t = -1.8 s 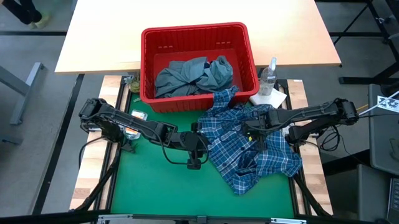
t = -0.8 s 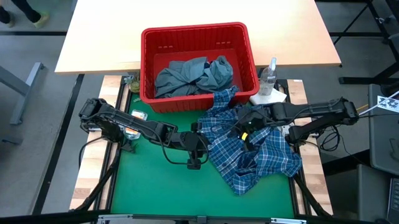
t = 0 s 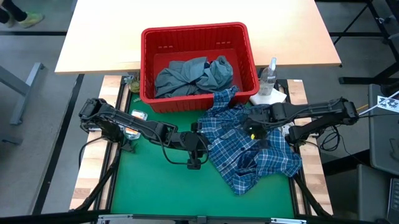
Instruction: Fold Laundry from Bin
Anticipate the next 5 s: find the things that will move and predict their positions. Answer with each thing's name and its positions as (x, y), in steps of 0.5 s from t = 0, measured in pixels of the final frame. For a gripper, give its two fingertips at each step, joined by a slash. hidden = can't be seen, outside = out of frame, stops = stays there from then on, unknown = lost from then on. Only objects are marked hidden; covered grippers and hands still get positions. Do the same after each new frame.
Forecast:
blue plaid garment: (248, 142) (248, 142) (248, 142) (248, 142) (248, 142) (249, 141) (249, 138) (250, 134) (254, 119) (257, 109) (257, 110)
left gripper: (211, 147)/(209, 137) (211, 147)/(209, 137) (211, 147)/(209, 137) (211, 147)/(209, 137) (211, 147)/(209, 137) (211, 146)/(209, 136) (211, 144)/(209, 134) (211, 142)/(208, 132) (212, 141)/(209, 131) (218, 138)/(215, 128) (231, 138)/(228, 126)
right gripper: (245, 136)/(241, 125) (246, 137)/(243, 126) (244, 136)/(241, 126) (243, 135)/(240, 128) (241, 133)/(240, 130) (240, 129)/(239, 127) (239, 119)/(239, 117) (239, 109)/(238, 107) (258, 79)/(258, 77) (272, 58)/(272, 55) (269, 59)/(269, 56)

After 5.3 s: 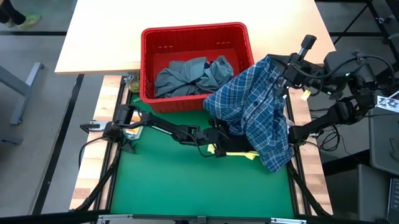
blue plaid garment: (257, 110) (257, 110) (257, 110) (257, 110) (256, 109) (239, 104) (216, 100) (213, 104) (211, 108) stops
left gripper: (238, 139)/(234, 126) (240, 139)/(237, 126) (241, 136)/(239, 128) (241, 132)/(240, 129) (232, 123)/(231, 121) (197, 103)/(196, 100) (163, 89)/(162, 86) (161, 93)/(160, 91) (160, 97)/(159, 95) stops
right gripper: (267, 59)/(268, 57) (267, 59)/(268, 57) (267, 59)/(267, 57) (267, 59)/(267, 57) (269, 59)/(270, 56) (274, 59)/(275, 57) (273, 65)/(273, 63) (265, 73)/(265, 71) (258, 82)/(258, 78) (256, 88)/(256, 80) (252, 100)/(251, 89)

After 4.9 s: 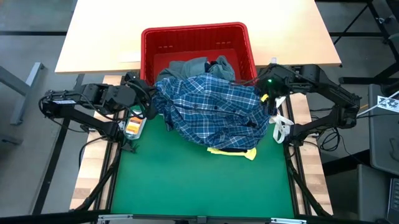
left gripper: (161, 98)/(160, 95) (161, 99)/(160, 96) (161, 99)/(160, 96) (161, 99)/(160, 96) (161, 99)/(160, 96) (161, 99)/(160, 96) (162, 103)/(161, 93) (162, 103)/(160, 90) (161, 101)/(159, 88) (149, 102)/(147, 90) (163, 122)/(162, 111)
right gripper: (255, 94)/(255, 82) (239, 126)/(236, 115) (227, 141)/(224, 130) (223, 141)/(221, 137) (235, 127)/(234, 124) (245, 97)/(246, 95) (246, 89)/(247, 86) stops

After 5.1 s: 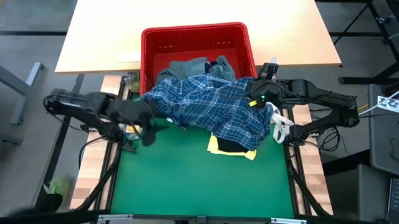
blue plaid garment: (213, 107) (213, 107) (213, 107) (213, 107) (213, 107) (213, 107) (213, 107) (210, 109) (204, 119) (198, 129) (193, 139)
left gripper: (167, 128)/(166, 116) (189, 143)/(188, 129) (207, 137)/(203, 125) (214, 128)/(208, 118) (218, 125)/(213, 117) (219, 126)/(217, 123) (219, 126)/(218, 123) (204, 140)/(204, 137) (172, 158)/(172, 156) (148, 173)/(149, 171) (133, 185)/(134, 184)
right gripper: (246, 88)/(246, 86) (246, 88)/(246, 86) (246, 88)/(246, 86) (246, 88)/(246, 86) (246, 88)/(246, 86) (246, 88)/(246, 86) (247, 90)/(247, 87) (245, 98)/(246, 96) (247, 111)/(247, 109) (246, 133)/(246, 130) (244, 159)/(243, 157)

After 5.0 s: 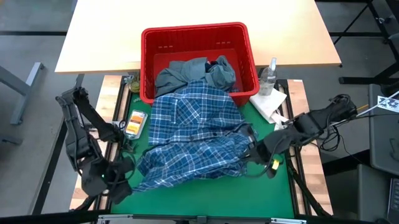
blue plaid garment: (193, 139) (190, 141) (190, 144) (189, 145) (190, 146) (191, 147) (191, 147) (191, 147) (191, 147) (192, 148) (193, 151)
left gripper: (133, 185)/(134, 184) (135, 192)/(136, 190) (141, 200)/(143, 198) (138, 204)/(148, 194) (148, 196)/(158, 185) (175, 173)/(182, 161) (196, 127)/(197, 115) (199, 93)/(196, 85) (199, 89)/(196, 85) (198, 106)/(197, 104) (196, 133)/(196, 130)
right gripper: (244, 159)/(243, 157) (224, 174)/(223, 171) (220, 179)/(219, 177) (222, 181)/(217, 172) (226, 169)/(220, 158) (233, 142)/(229, 130) (233, 110)/(234, 98) (236, 99)/(238, 87) (237, 99)/(239, 87) (233, 102)/(235, 90) (228, 107)/(229, 94)

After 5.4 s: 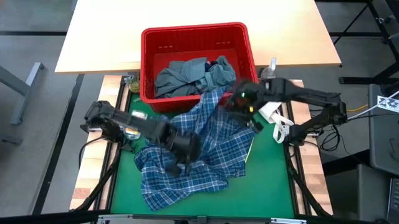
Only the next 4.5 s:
blue plaid garment: (195, 153) (193, 154) (193, 154) (193, 154) (194, 154) (195, 153) (199, 149) (202, 145) stops
left gripper: (195, 154)/(196, 151) (195, 169)/(196, 167) (195, 169)/(196, 167) (195, 169)/(196, 167) (197, 163)/(198, 160) (200, 156)/(201, 154) (206, 137)/(206, 135) (211, 122)/(211, 120) (213, 121)/(210, 113) (208, 130)/(205, 117)
right gripper: (223, 110)/(224, 98) (219, 129)/(216, 116) (211, 133)/(209, 121) (206, 124)/(206, 114) (219, 121)/(219, 114) (232, 117)/(232, 113) (248, 110)/(248, 108) (255, 107)/(255, 104) (254, 109)/(255, 100) (255, 109)/(256, 96)

